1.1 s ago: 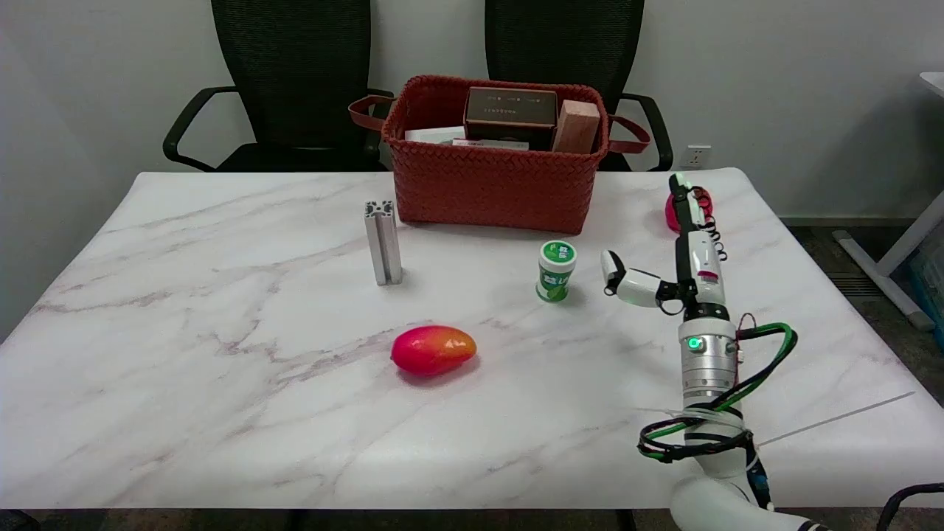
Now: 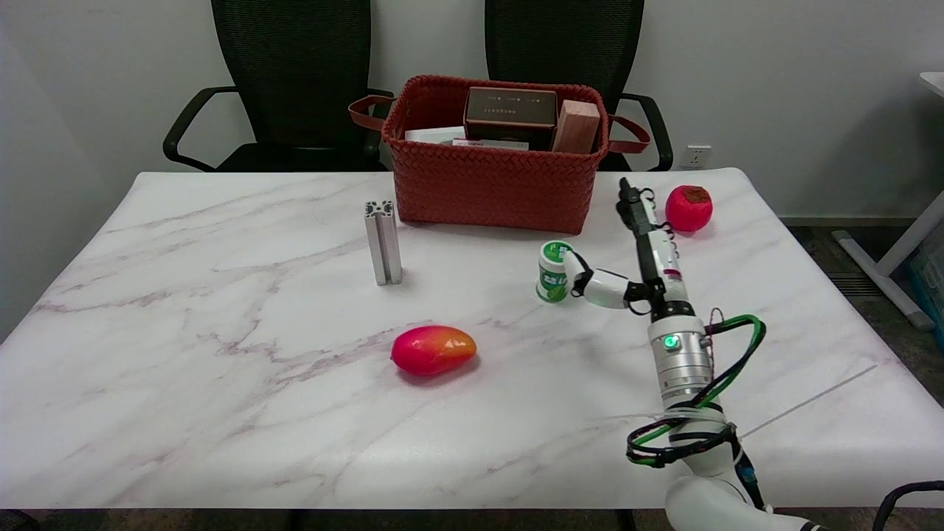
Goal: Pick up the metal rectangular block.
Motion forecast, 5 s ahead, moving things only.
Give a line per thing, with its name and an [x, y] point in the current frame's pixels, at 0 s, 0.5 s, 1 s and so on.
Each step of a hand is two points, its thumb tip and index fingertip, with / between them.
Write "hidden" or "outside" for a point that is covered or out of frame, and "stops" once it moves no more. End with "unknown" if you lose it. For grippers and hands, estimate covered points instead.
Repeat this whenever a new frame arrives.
five-fingered robot hand: [568, 255]/[624, 181] [515, 253]/[562, 173] [462, 240]/[503, 160] [416, 228]/[457, 152] [396, 241]/[442, 160] [375, 254]/[426, 168] [366, 258]/[420, 174] [363, 256]/[420, 179] [355, 257]/[416, 183] [346, 253]/[407, 188] [338, 251]/[400, 192]

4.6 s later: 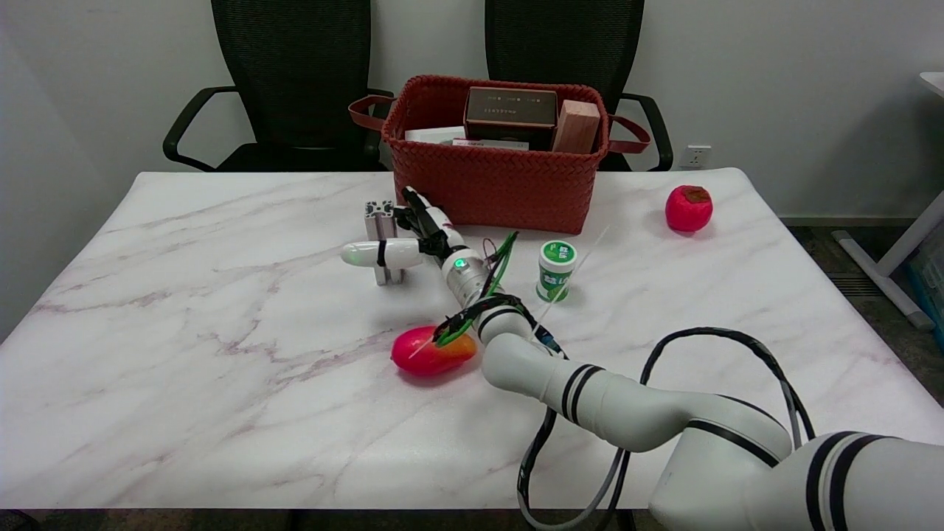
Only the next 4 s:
metal rectangular block: [383, 243] [383, 243] [383, 243] [384, 243] [392, 249] [398, 249] [401, 225] [407, 176] [411, 150]
five-fingered robot hand: [344, 252]/[406, 189] [337, 250]/[398, 193] [330, 248]/[391, 197] [326, 246]/[385, 204] [332, 243]/[381, 223] [332, 235]/[375, 226] [331, 206]/[374, 199] [334, 155]/[377, 147] [336, 128]/[379, 119]

